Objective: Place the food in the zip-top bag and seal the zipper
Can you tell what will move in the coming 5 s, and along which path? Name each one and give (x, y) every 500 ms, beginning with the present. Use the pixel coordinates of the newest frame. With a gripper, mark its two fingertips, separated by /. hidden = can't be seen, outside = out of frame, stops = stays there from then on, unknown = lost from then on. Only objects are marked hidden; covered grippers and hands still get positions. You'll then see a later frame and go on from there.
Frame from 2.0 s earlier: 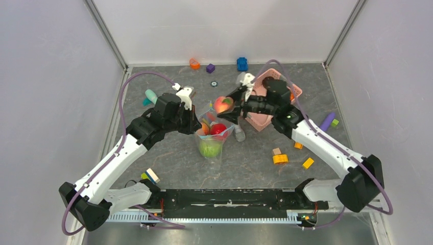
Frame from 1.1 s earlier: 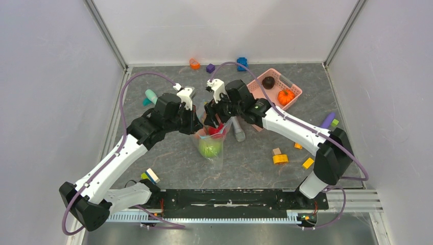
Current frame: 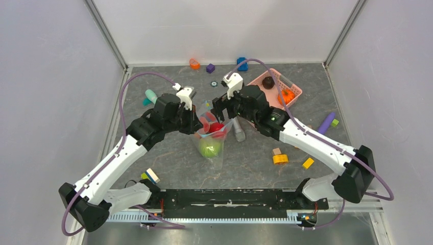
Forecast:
clear zip-top bag: (212, 136) (211, 134) (210, 131) (209, 129) stops
dark brown round fruit: (269, 82) (269, 82) (269, 82) (269, 82) (269, 82) (269, 82) (269, 82) hidden hidden (264, 84) (226, 99)
red apple: (216, 130) (215, 131) (213, 133) (210, 133) (207, 133) stops
robot's left gripper: (203, 125)/(203, 125) (203, 125)/(203, 125) (201, 124)/(201, 124) (197, 122)/(197, 122) (194, 120)/(194, 120) (193, 119)/(193, 119) (192, 118)/(192, 118) (192, 118)/(192, 118) (193, 118)/(193, 118) stops
robot's right gripper: (212, 109)/(228, 97) (228, 114)/(235, 110) (215, 118)/(215, 118) (215, 114)/(222, 105) (245, 83)/(263, 74) (263, 84)/(279, 80) (262, 78)/(277, 77) (263, 81)/(273, 80) (267, 85)/(279, 85) (258, 81)/(269, 78) (221, 105)/(228, 95)

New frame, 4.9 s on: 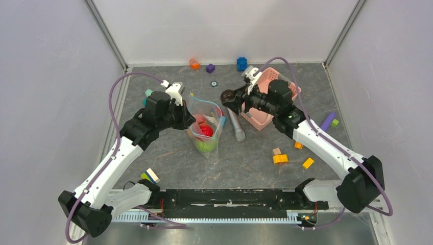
dark brown round fruit: (228, 97) (210, 112) (210, 119) (213, 123) stops
small orange pumpkin: hidden (285, 95) (285, 95) (285, 95) (285, 95) (285, 95) (285, 95) (285, 95) (285, 95) (284, 95) (258, 84)
robot's right gripper: (224, 102)/(232, 92) (207, 120)/(211, 107) (209, 123)/(215, 111) (215, 127)/(223, 109) (213, 120)/(224, 100) (234, 93)/(252, 79) (261, 86)/(280, 80) (269, 92)/(287, 87) (275, 94)/(291, 90) (279, 92)/(290, 90) (263, 78)/(274, 74)

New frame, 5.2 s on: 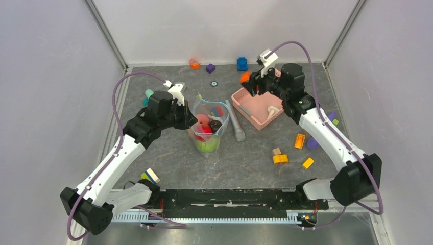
small orange pumpkin: (248, 79) (212, 109) (210, 118) (215, 120) stops
white toy mushroom: (272, 112) hidden hidden hidden hidden (272, 112) (272, 112) (271, 112) (271, 112) (268, 109) (243, 103)
robot's right gripper: (243, 83)/(252, 75) (206, 115)/(209, 102) (202, 123)/(209, 104) (203, 115)/(213, 97) (226, 88)/(242, 79) (248, 81)/(265, 73) (260, 105)/(275, 97) (264, 117)/(278, 110) (266, 116)/(272, 114) (268, 112)/(268, 112) (252, 85)/(252, 85)

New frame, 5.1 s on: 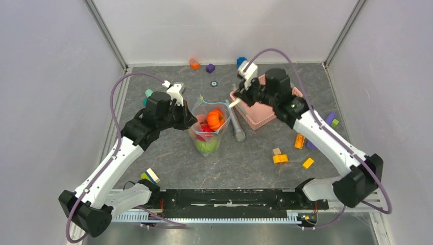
clear zip-top bag: (209, 129) (209, 129) (208, 129) (208, 129) (208, 129) (208, 128) (213, 131) (223, 136) stops
pink peach: (202, 122) (202, 122) (202, 122) (202, 122) (202, 121) (202, 120) (206, 126) (215, 130) stops
small orange pumpkin: (215, 120) (215, 121) (217, 122) (217, 122) (217, 121) (215, 122) (220, 123) (229, 131) (231, 139) stops
white toy mushroom: (236, 102) (216, 114) (206, 123) (201, 126) (198, 126) (199, 126) (205, 133) (214, 143) stops
red apple: (204, 133) (204, 133) (204, 133) (204, 133) (204, 132) (202, 132) (212, 137) (224, 144) (224, 149) stops
green round fruit: (208, 143) (207, 143) (207, 143) (207, 143) (207, 143) (206, 143) (217, 141) (229, 140) hidden hidden hidden
orange-yellow fruit: (195, 131) (195, 131) (195, 131) (195, 131) (195, 131) (194, 131) (199, 138) (204, 147) hidden hidden hidden
robot's left gripper: (197, 120)/(197, 120) (196, 120)/(196, 120) (196, 120)/(196, 120) (196, 119)/(196, 119) (195, 118)/(195, 118) (197, 116)/(197, 116) (209, 117)/(209, 117) (217, 123)/(228, 128) (200, 115)/(216, 123) (196, 112)/(208, 122) (193, 114)/(200, 130)
robot's right gripper: (236, 91)/(236, 91) (208, 104)/(208, 104) (202, 115)/(203, 113) (201, 117)/(207, 103) (220, 104)/(233, 91) (221, 106)/(221, 106) (213, 110)/(213, 110) (221, 115)/(221, 115) (225, 114)/(225, 114) (227, 116)/(227, 116) (228, 117)/(228, 117)

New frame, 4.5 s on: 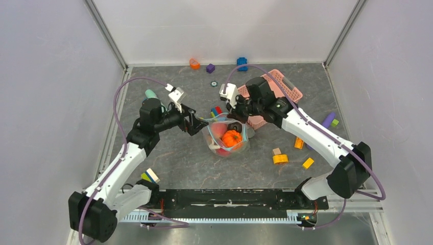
clear zip-top bag: (227, 135) (225, 136) (225, 136) (225, 137) (225, 138) (221, 144) (217, 148) stops
pink peach: (219, 129) (219, 131) (219, 131) (218, 131) (218, 132) (212, 140) (207, 146) stops
dark brown round fruit: (235, 128) (235, 129) (235, 130) (234, 131) (234, 132) (228, 136) (224, 139) stops
small orange pumpkin: (231, 139) (231, 140) (231, 141) (231, 142) (231, 142) (233, 147) (234, 151) stops
white toy mushroom: (214, 145) (214, 146) (214, 147) (214, 147) (214, 148) (211, 155) (210, 161) stops
red apple: (224, 148) (223, 149) (223, 149) (223, 149) (223, 150) (221, 155) (221, 160) stops
robot's left gripper: (196, 112)/(208, 122) (194, 115)/(200, 130) (191, 119)/(197, 131) (199, 117)/(201, 128) (207, 124)/(207, 127) (209, 133)/(209, 133) (213, 135)/(213, 135) (214, 138)/(214, 138) stops
robot's right gripper: (227, 116)/(227, 116) (228, 117)/(228, 117) (228, 117)/(228, 117) (227, 119)/(227, 119) (227, 120)/(227, 120) (227, 123)/(231, 111) (225, 126)/(225, 102) (209, 134)/(208, 120) (208, 136)/(207, 127) (208, 134)/(208, 134) (212, 134)/(212, 134)

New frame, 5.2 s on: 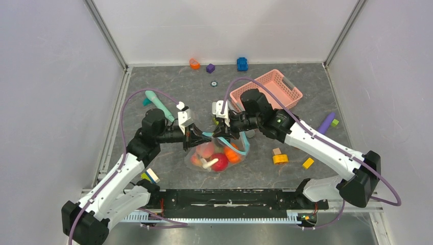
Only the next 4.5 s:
clear zip-top bag: (216, 151) (216, 149) (215, 147) (213, 143) (211, 139) (209, 135) (207, 132) stops
pink peach: (206, 149) (204, 145) (203, 141) (203, 137) (200, 133) (198, 130) (197, 127) stops
dark brown round fruit: (223, 142) (220, 141) (219, 140) (217, 139) (215, 136) (212, 134) hidden hidden hidden hidden
small orange pumpkin: (232, 154) (230, 153) (227, 152) (224, 151) (220, 148) (217, 144) (215, 140) (214, 138) (216, 136) (217, 136)
white toy mushroom: (208, 163) (205, 159) (201, 155) (197, 151) (194, 146) (192, 142) (190, 139) stops
red apple: (219, 162) (215, 159) (211, 157) (208, 154) (204, 149) (201, 145) (199, 142) (199, 140) stops
green round fruit: (220, 152) (219, 153) (218, 153) (216, 154) (213, 151) (211, 147) (210, 145) stops
orange-yellow fruit: (198, 160) (196, 156) (194, 153) (193, 149) (192, 144) (191, 140) (190, 137) stops
robot's left gripper: (211, 139)/(211, 139) (207, 133)/(207, 133) (203, 127)/(203, 127) (200, 123)/(200, 123) (195, 118)/(195, 118) (191, 115)/(191, 115) (187, 113)/(187, 113) stops
robot's right gripper: (214, 133)/(214, 133) (216, 131)/(216, 131) (217, 129)/(217, 129) (219, 129)/(219, 129) (223, 129)/(223, 129) (225, 129)/(225, 129) (227, 129)/(227, 129) (228, 128)/(228, 128) (231, 126)/(231, 126) (236, 127)/(236, 127)

